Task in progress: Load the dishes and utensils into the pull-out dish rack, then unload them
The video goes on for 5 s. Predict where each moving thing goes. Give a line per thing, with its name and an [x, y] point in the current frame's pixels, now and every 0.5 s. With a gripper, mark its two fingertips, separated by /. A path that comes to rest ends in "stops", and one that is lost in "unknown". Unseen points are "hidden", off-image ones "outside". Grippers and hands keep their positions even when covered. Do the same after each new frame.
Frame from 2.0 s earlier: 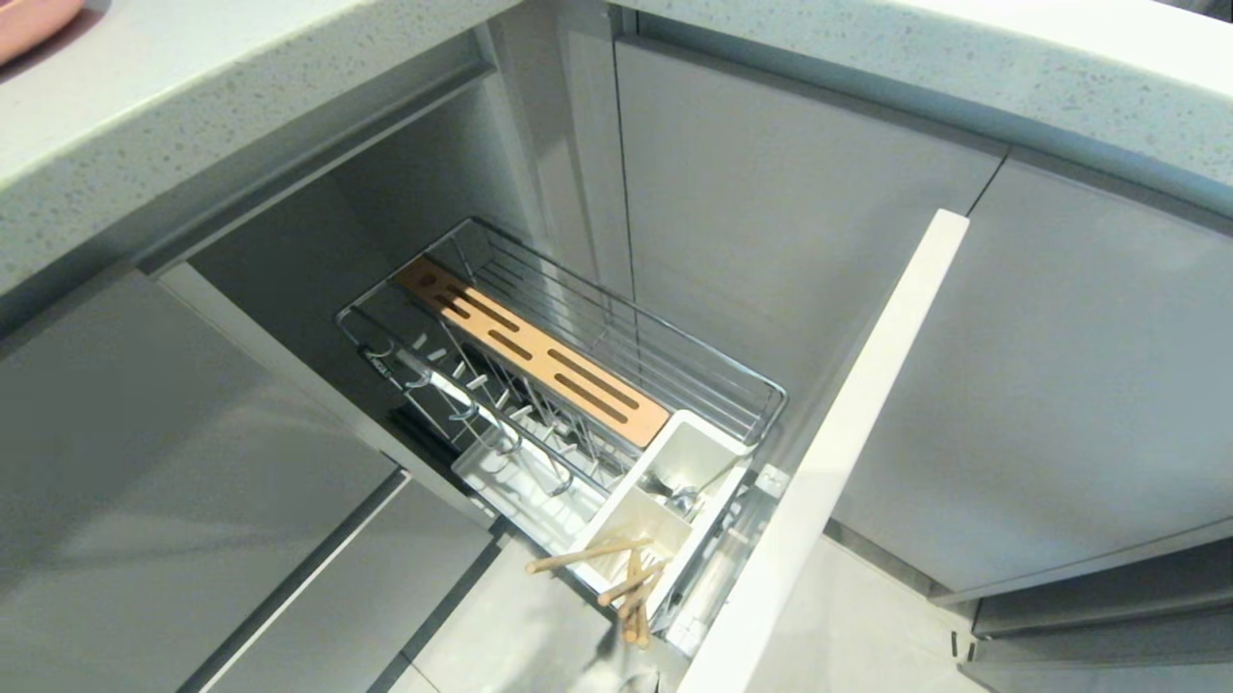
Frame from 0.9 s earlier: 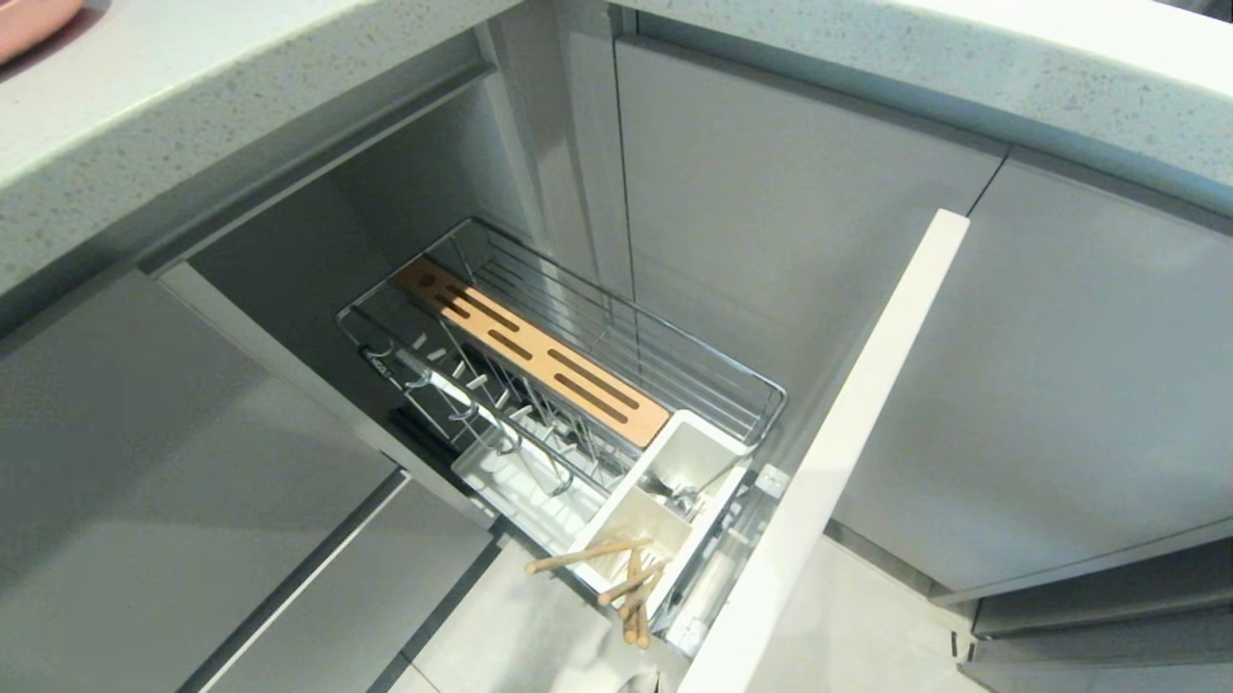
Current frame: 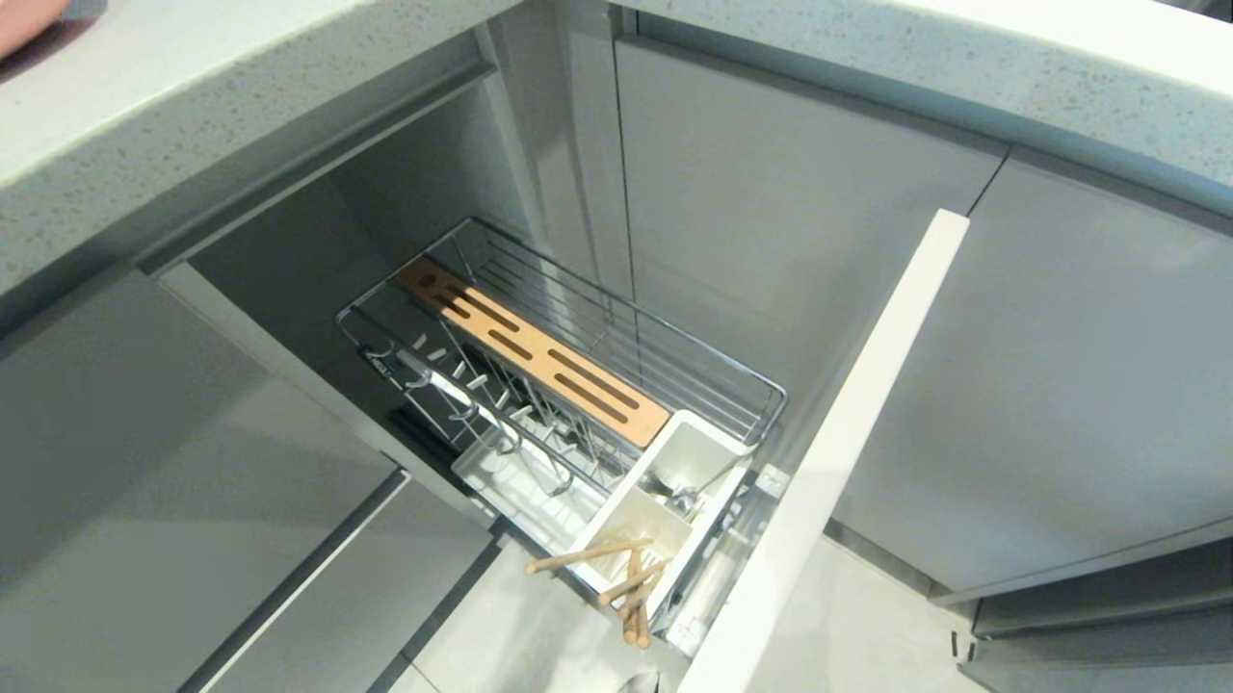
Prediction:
robot's left gripper: outside outside outside outside outside outside outside [295, 188]/[296, 187] [398, 421]/[399, 421] [425, 529]/[486, 568] [429, 602]/[522, 675]

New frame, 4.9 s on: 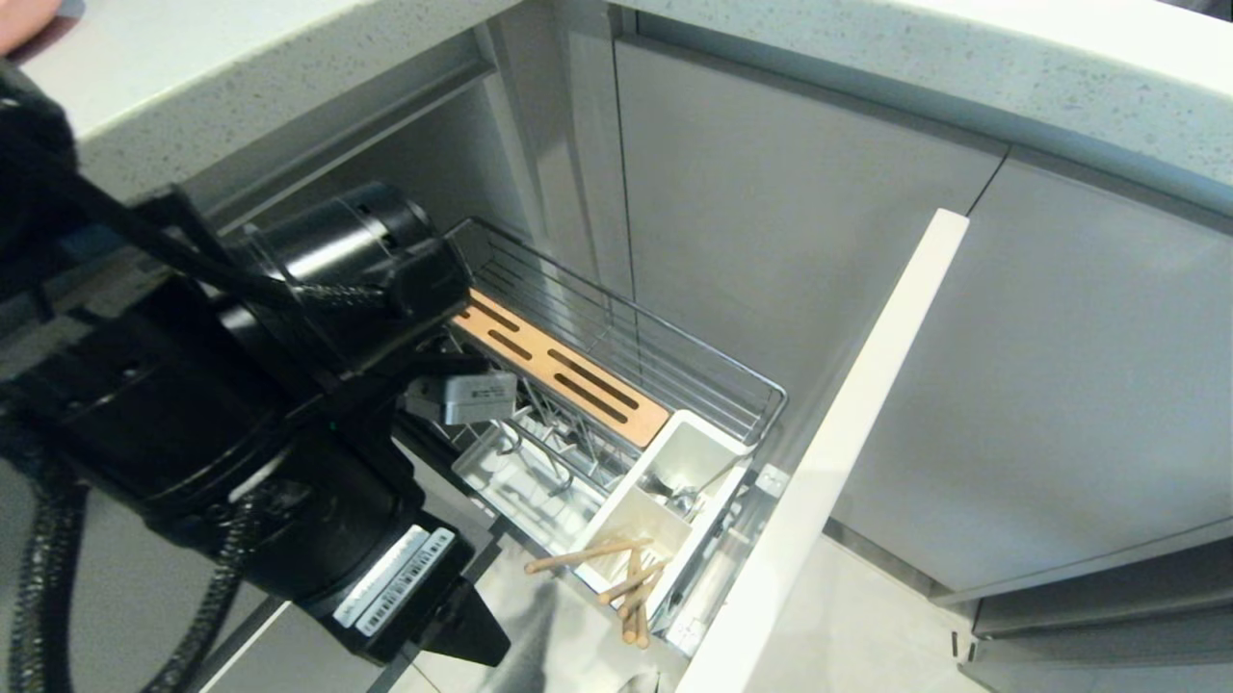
wooden chopstick: [589, 554] [589, 554] [589, 554] [589, 554] [601, 560] [614, 566] [609, 570] [571, 546] [482, 473] [370, 210] hidden
robot's left gripper: [414, 595]/[502, 664] [482, 571]/[584, 635] [487, 584]/[587, 651] [520, 585]/[593, 626] [565, 607]/[573, 611] [578, 625]/[586, 629] [537, 636]/[547, 642] [486, 630]/[495, 637] [403, 593]/[411, 602] [353, 342]/[360, 345] outside

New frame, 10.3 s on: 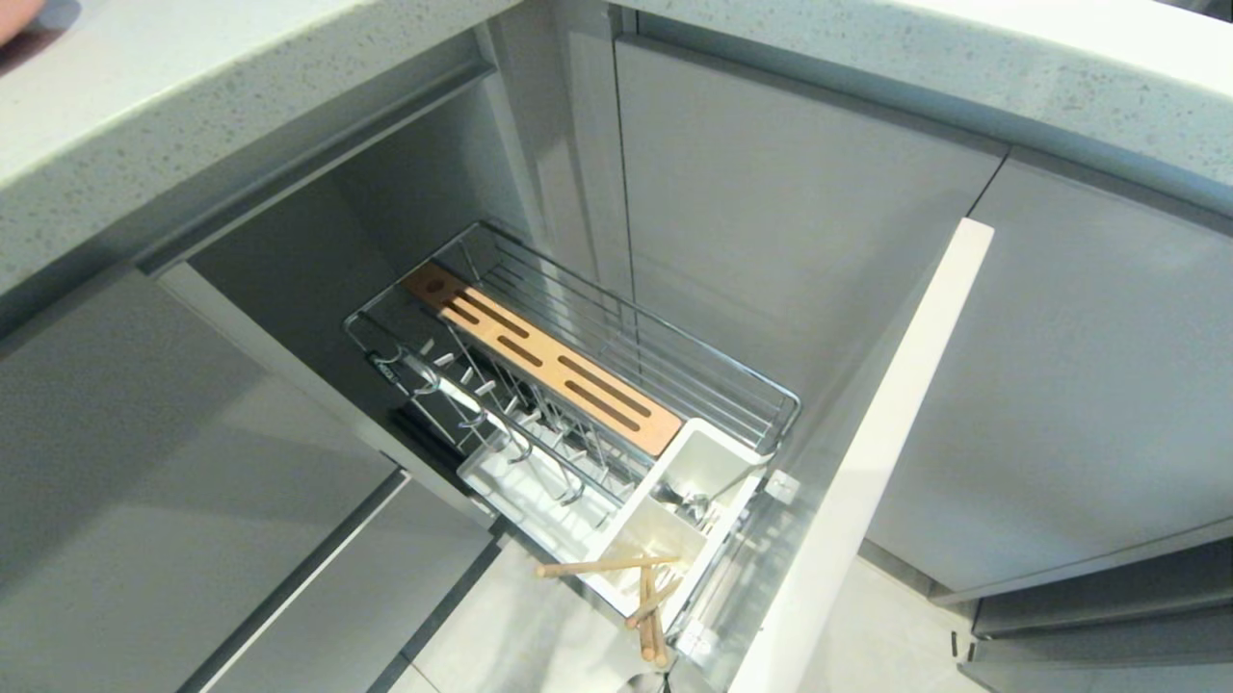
robot's left gripper: outside outside outside outside outside outside outside [642, 80]/[645, 78] [905, 372]/[910, 373] [947, 552]/[952, 554] [898, 601]/[902, 603]

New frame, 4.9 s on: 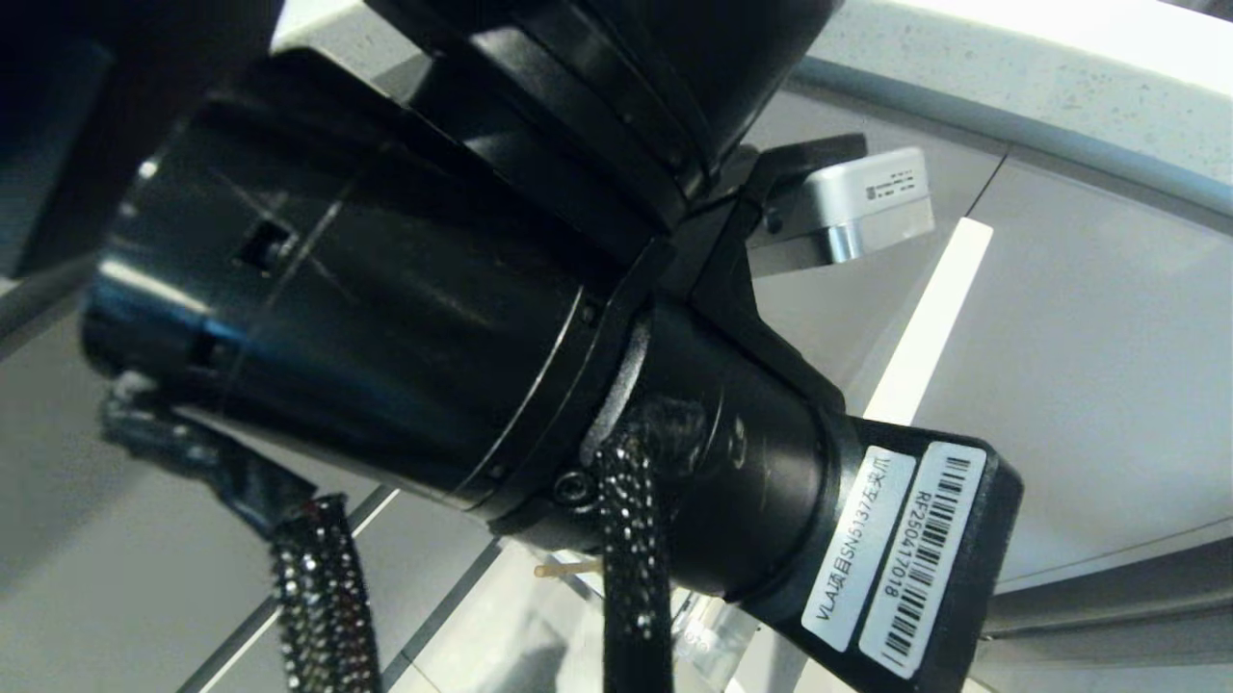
pull-out dish rack with grey front panel: [665, 445] [624, 418] [570, 380] [524, 348] [482, 318] [458, 303] [434, 289] [420, 281] stops
robot's left gripper: [914, 592]/[919, 594] [845, 607]/[848, 609] [717, 485]/[720, 487] [580, 378]/[582, 379] [463, 346]/[465, 347] [351, 300]/[353, 302] [330, 292]/[332, 294] [348, 252]/[351, 254] outside outside outside

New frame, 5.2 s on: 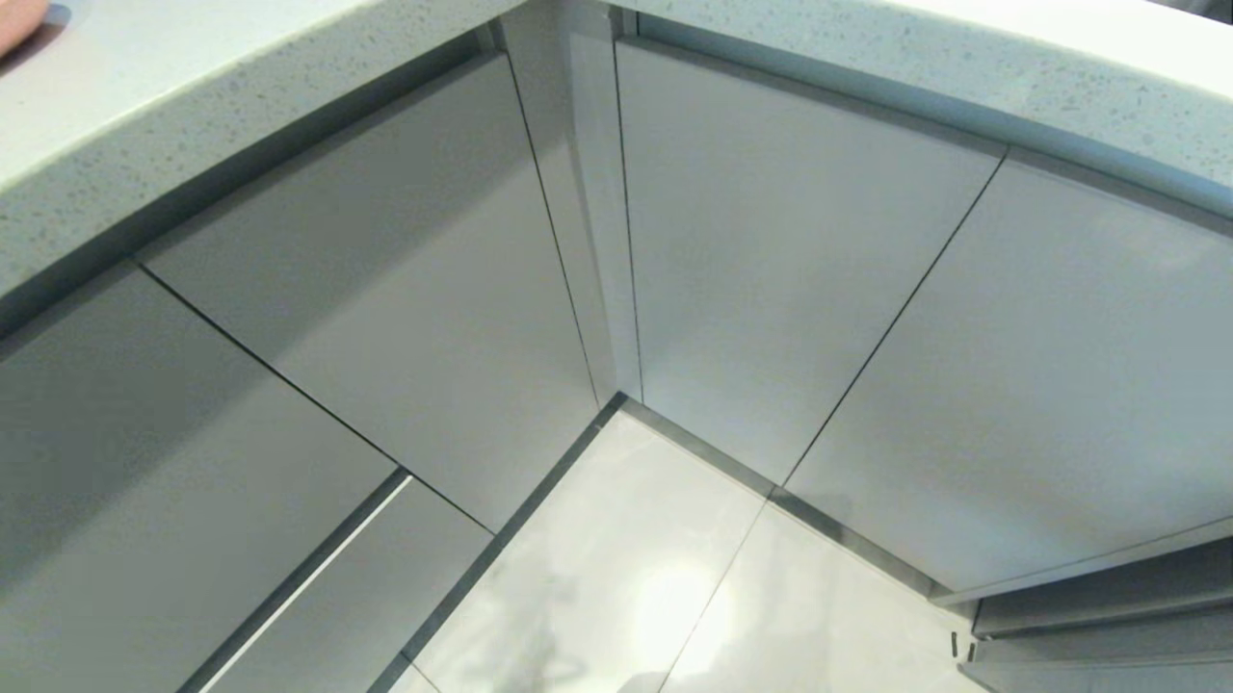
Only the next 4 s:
wooden chopstick: hidden hidden hidden hidden hidden [2, 114] [34, 147] [95, 191] [163, 229]
pull-out dish rack with grey front panel: [418, 279] [418, 279] [418, 279] [418, 279] [418, 279] [437, 303] [466, 342] [489, 381] [509, 420]
pink plate: [15, 21] [15, 21] [15, 21] [15, 21] [15, 21] [33, 68] [94, 133] [165, 181] [232, 222]

